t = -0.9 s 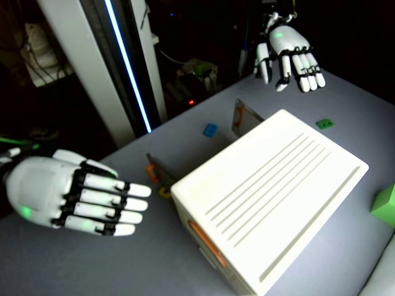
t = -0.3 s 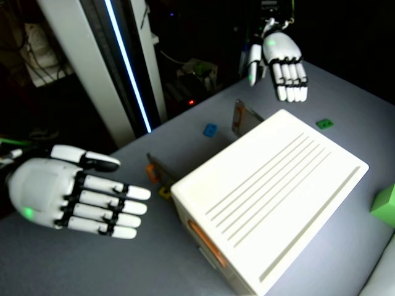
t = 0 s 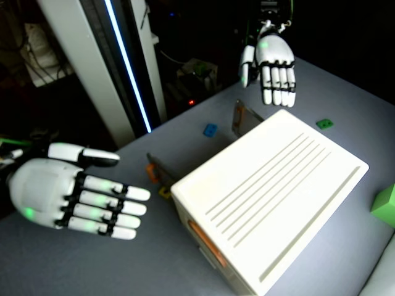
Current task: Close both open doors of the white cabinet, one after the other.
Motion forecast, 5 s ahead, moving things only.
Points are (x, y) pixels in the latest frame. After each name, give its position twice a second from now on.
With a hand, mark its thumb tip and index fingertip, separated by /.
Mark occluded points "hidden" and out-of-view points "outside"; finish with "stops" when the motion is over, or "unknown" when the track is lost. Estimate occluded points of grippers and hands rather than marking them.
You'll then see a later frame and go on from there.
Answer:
translucent cabinet door with orange handle: (248, 123) (246, 124) (238, 131) (237, 138) hidden hidden hidden hidden hidden hidden hidden
translucent cabinet door with orange handle: (162, 175) (162, 175) (162, 175) (162, 175) (162, 175) (162, 175) (162, 175) (181, 165) (191, 163) (193, 162) hidden
left robot hand: (119, 158)/(149, 195) (120, 154)/(151, 194) (120, 152)/(151, 195) (120, 153)/(151, 195) (120, 154)/(151, 195) (121, 152)/(153, 190) (124, 142)/(157, 178) (131, 138)/(167, 167) (136, 133)/(174, 158) (144, 129)/(183, 149) (156, 128)/(197, 145)
right robot hand: (244, 86)/(268, 104) (235, 90)/(250, 110) (226, 94)/(237, 115) (225, 98)/(233, 119) (223, 103)/(229, 124) (225, 102)/(233, 124) (236, 96)/(249, 117) (253, 91)/(278, 107) (254, 89)/(280, 104) stops

